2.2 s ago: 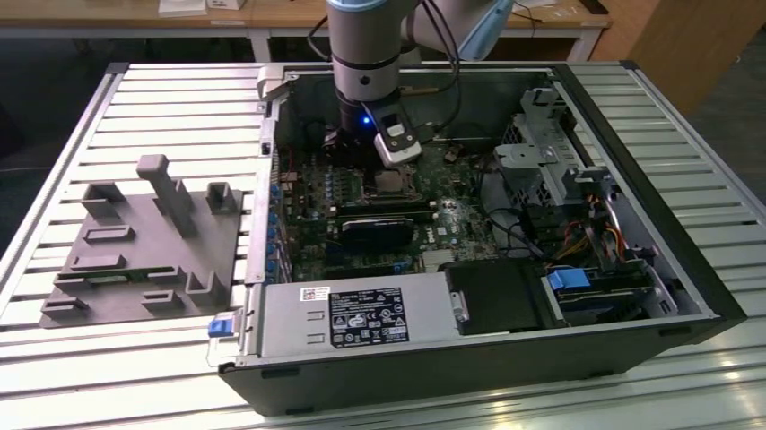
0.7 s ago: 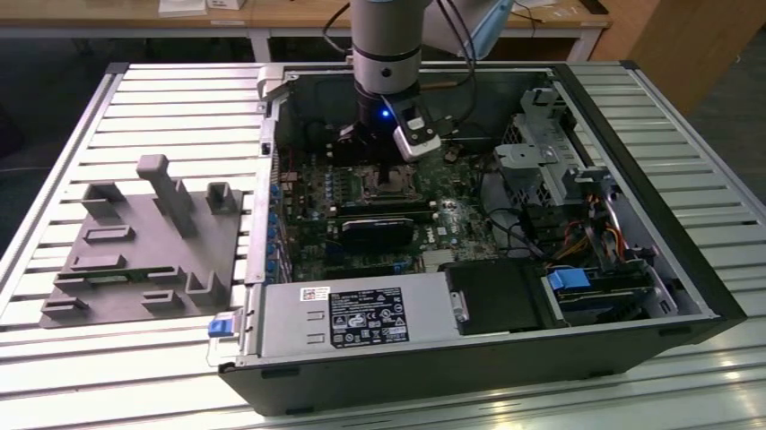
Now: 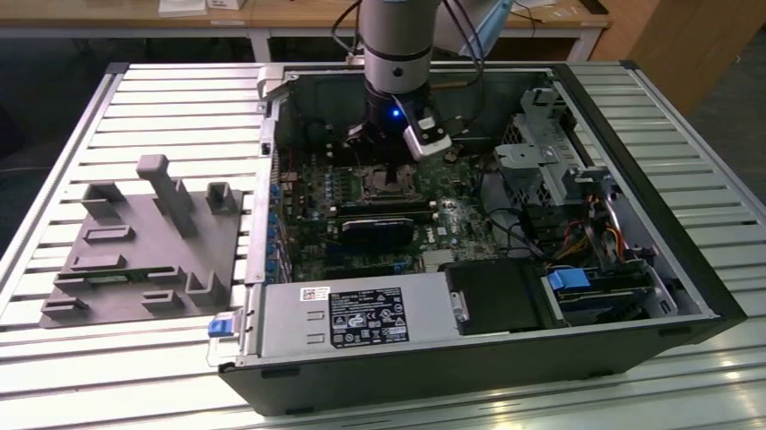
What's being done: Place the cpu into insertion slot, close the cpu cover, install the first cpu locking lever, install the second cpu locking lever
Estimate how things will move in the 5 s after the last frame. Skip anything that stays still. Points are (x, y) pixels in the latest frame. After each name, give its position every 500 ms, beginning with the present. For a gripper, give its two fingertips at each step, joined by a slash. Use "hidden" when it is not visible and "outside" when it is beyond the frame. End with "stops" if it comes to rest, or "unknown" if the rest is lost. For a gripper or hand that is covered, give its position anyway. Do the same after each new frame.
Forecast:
gripper: (392, 182)/(391, 182) (392, 179)/(392, 179) (393, 174)/(392, 174) (393, 173)/(392, 173) (393, 172)/(392, 172) (393, 172)/(392, 172) (391, 172)/(391, 172) (386, 173)/(385, 173) (378, 173)/(378, 173) (370, 173)/(370, 173) (362, 174)/(362, 174)

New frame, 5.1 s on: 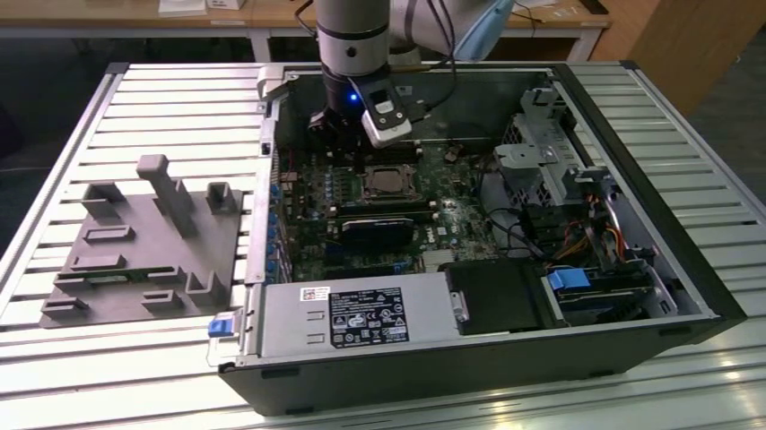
gripper: (361, 174)/(361, 174) (356, 174)/(356, 174) (356, 172)/(356, 172) (357, 168)/(356, 168) (357, 165)/(356, 165) (354, 163)/(354, 163) (350, 158)/(349, 158) (346, 152)/(346, 152) (345, 147)/(345, 147) stops

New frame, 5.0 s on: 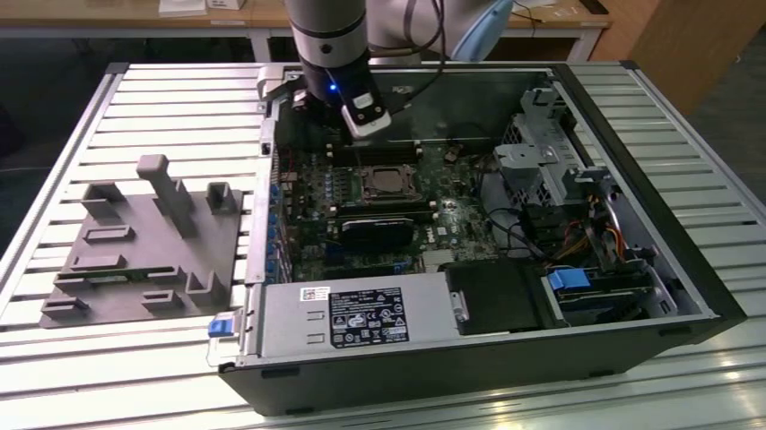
metal cpu locking lever: (357, 156) (364, 155) (378, 157) stops
gripper: (349, 145)/(349, 145) (359, 145)/(358, 145) (370, 145)/(370, 145) (375, 145)/(374, 145) (380, 145)/(379, 145) (384, 145)/(384, 145) (387, 146)/(387, 146) stops

